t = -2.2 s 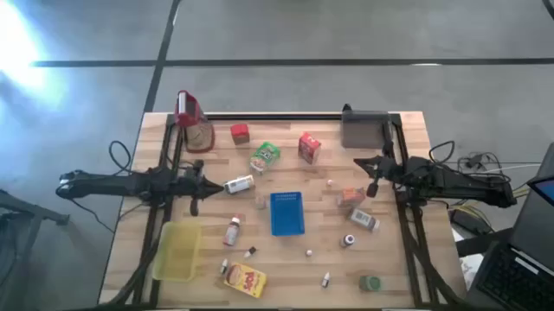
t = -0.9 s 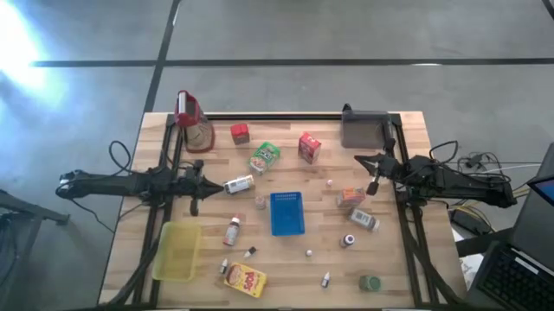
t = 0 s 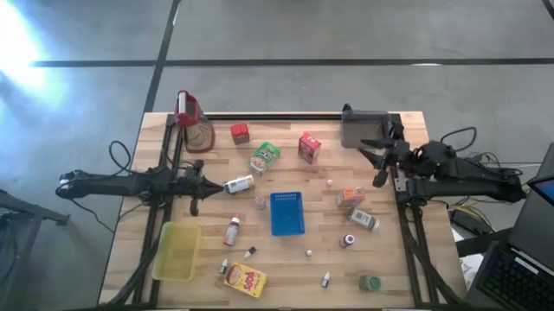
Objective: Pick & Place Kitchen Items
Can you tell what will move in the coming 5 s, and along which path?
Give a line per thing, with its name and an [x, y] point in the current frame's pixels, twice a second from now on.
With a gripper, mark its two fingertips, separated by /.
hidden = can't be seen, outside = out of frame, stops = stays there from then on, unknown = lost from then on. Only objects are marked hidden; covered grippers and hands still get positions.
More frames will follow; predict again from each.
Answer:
robot's right gripper: [356, 149]/[358, 142] [346, 157]/[349, 142] [342, 161]/[344, 143] [327, 160]/[330, 141] [333, 175]/[333, 160] [354, 182]/[354, 170] [363, 182]/[363, 171] [365, 191]/[365, 178] [360, 196]/[360, 179] [359, 199]/[359, 184] [355, 201]/[355, 187]

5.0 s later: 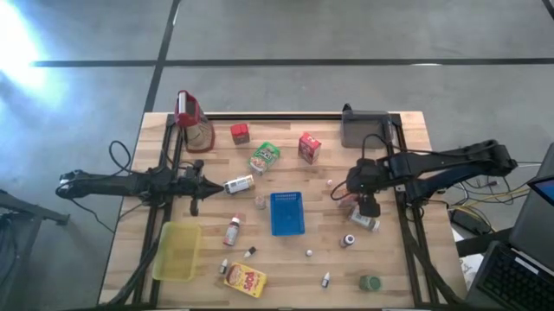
orange juice carton: [351, 198] [351, 198] [351, 198] [351, 197] [348, 187] [349, 158] [361, 126] [372, 114] [377, 112] [372, 113] [363, 119]
robot's right gripper: [355, 201]/[355, 187] [355, 203]/[354, 189] [355, 201]/[355, 191] [356, 200]/[355, 192] [355, 191]/[354, 182] [357, 165]/[358, 158] [366, 130]/[371, 125] [378, 118]/[385, 116] [379, 117]/[386, 117] [373, 116]/[381, 116] [361, 121]/[368, 121]

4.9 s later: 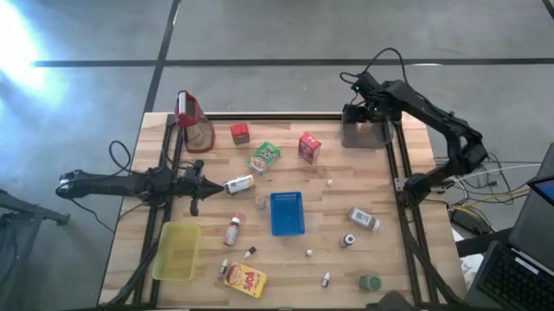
orange juice carton: [364, 119] [359, 120] [353, 124] stops
robot's right gripper: [362, 120]/[368, 120] [357, 119]/[364, 119] [351, 123]/[359, 123] [347, 128]/[353, 128] [345, 128]/[354, 128] [343, 124]/[355, 123] [346, 118]/[358, 116] [350, 117]/[359, 115] [349, 119]/[356, 117] [343, 128]/[347, 126] [342, 150]/[346, 147]

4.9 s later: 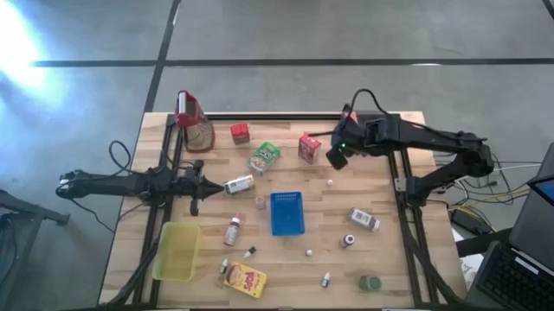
robot's right gripper: [343, 143]/[346, 141] [339, 162]/[344, 158] [334, 171]/[339, 165] [331, 178]/[334, 174] [329, 180]/[332, 175] [326, 186]/[331, 180] [326, 185]/[330, 181] [327, 184]/[329, 182] [327, 184]/[329, 182] [327, 186]/[329, 184] [317, 188]/[318, 186]

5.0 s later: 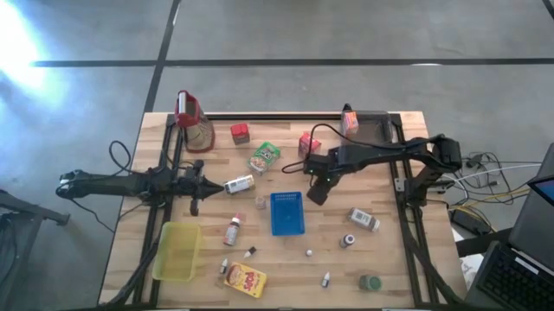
small white-capped bottle: hidden [295, 194] [289, 196] [284, 198] [280, 199] hidden hidden hidden hidden hidden hidden
robot's right gripper: [318, 188]/[319, 186] [301, 192]/[302, 190] [291, 191]/[292, 189] [285, 199]/[286, 196] [280, 198]/[281, 195] [279, 201]/[280, 199] [278, 203]/[279, 201] [278, 203]/[279, 201] stops

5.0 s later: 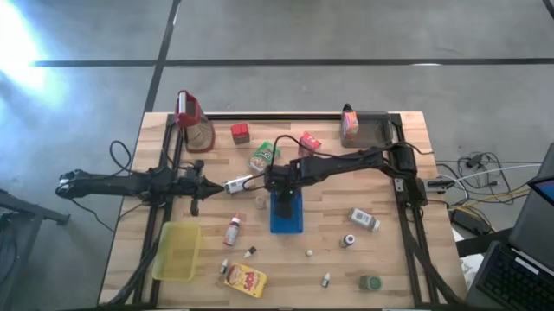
robot's right gripper: [277, 202]/[279, 197] [283, 203]/[284, 201] [292, 214]/[292, 214] [307, 219]/[307, 219] [325, 208]/[325, 208] [347, 206]/[347, 206] [370, 207]/[370, 207] [377, 212]/[377, 212] [372, 218]/[375, 212] [373, 224]/[378, 213] [370, 231]/[376, 217]

